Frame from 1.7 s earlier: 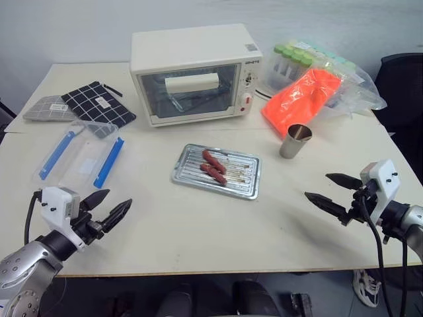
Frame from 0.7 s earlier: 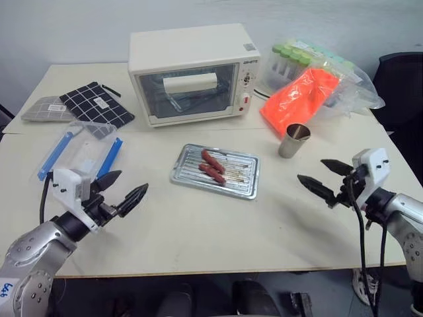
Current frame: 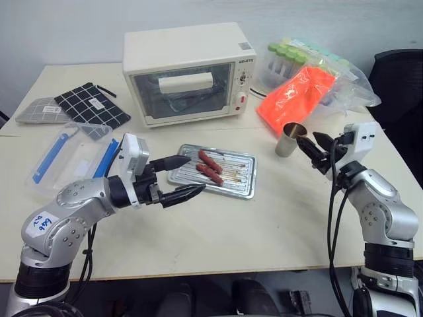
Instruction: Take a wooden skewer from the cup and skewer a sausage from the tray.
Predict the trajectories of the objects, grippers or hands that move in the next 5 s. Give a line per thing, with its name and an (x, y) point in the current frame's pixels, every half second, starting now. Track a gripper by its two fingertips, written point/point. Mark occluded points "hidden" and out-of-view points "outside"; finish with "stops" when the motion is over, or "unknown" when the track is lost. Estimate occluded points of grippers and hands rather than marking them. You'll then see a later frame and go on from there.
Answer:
wooden skewer: (293, 141) (291, 134) (290, 127) (271, 118) (247, 115) (239, 115) (240, 114) (215, 117) (155, 129) (126, 139) (135, 141)
metal cup: (290, 139) (284, 139) (277, 139) (277, 139) (277, 139) (277, 139) (277, 139) (277, 139) hidden (276, 139) (273, 139)
left gripper: (191, 158)/(206, 185) (193, 153)/(208, 180) (196, 147)/(209, 174) (209, 131)/(224, 160) (224, 115)/(239, 143) (235, 112)/(243, 127) (240, 109)/(246, 118) (212, 116)/(216, 121) (144, 132)/(148, 137) (120, 141)/(124, 146) (129, 143)/(133, 147)
right gripper: (313, 132)/(296, 137) (309, 123)/(300, 126) (306, 113)/(303, 116) (293, 98)/(292, 101) (273, 89)/(273, 93) (266, 90)/(266, 94) (267, 89)/(267, 93) (256, 104)/(253, 110) (224, 147)/(217, 157) (198, 168)/(193, 181) (201, 167)/(194, 177)

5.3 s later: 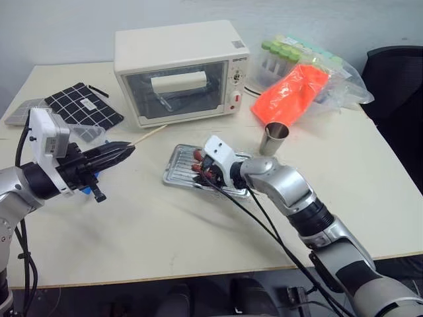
wooden skewer: (139, 141) (141, 143) (141, 141) (140, 141) (145, 168) (167, 178) (174, 183) (177, 182) stops
red sausage: (206, 174) (205, 172) (206, 172) (207, 173) (222, 182) (229, 178) (226, 178) stops
left gripper: (132, 143)/(135, 147) (134, 145)/(137, 149) (135, 143)/(138, 147) (133, 143)/(137, 147) (137, 167)/(139, 172) (158, 176)/(159, 182) (165, 181)/(166, 187) (168, 180)/(169, 186) stops
right gripper: (202, 167)/(193, 179) (207, 167)/(200, 179) (209, 168)/(204, 179) (211, 169)/(206, 179) (225, 176)/(223, 187) (232, 172)/(231, 184) (230, 172)/(230, 185) stops

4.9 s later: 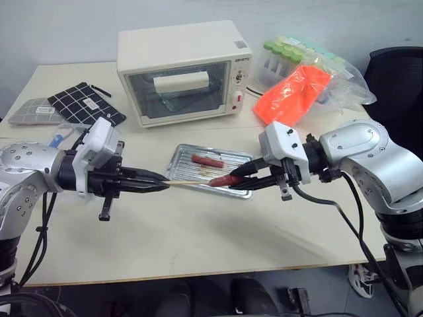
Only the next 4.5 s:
wooden skewer: (179, 183) (178, 182) (178, 182) (184, 181) (191, 181) (199, 182) (205, 184) (210, 185) (146, 163) (78, 153)
red sausage: (225, 180) (227, 181) (228, 181) (227, 181) (227, 181) (226, 182) (225, 183) (225, 184) (159, 157) (89, 141)
left gripper: (170, 180)/(171, 186) (168, 180)/(169, 185) (167, 179)/(168, 185) (174, 179)/(175, 185) (181, 178)/(182, 184) (190, 179)/(190, 185) (196, 181)/(197, 187) (201, 182)/(202, 188) (136, 167)/(139, 172) (70, 160)/(73, 164)
right gripper: (229, 174)/(228, 188) (230, 175)/(229, 188) (231, 175)/(231, 188) (231, 175)/(230, 188) (230, 176)/(229, 189) (230, 176)/(229, 189) (228, 177)/(228, 189) (226, 178)/(227, 190) (225, 137)/(224, 162) (223, 104)/(219, 141)

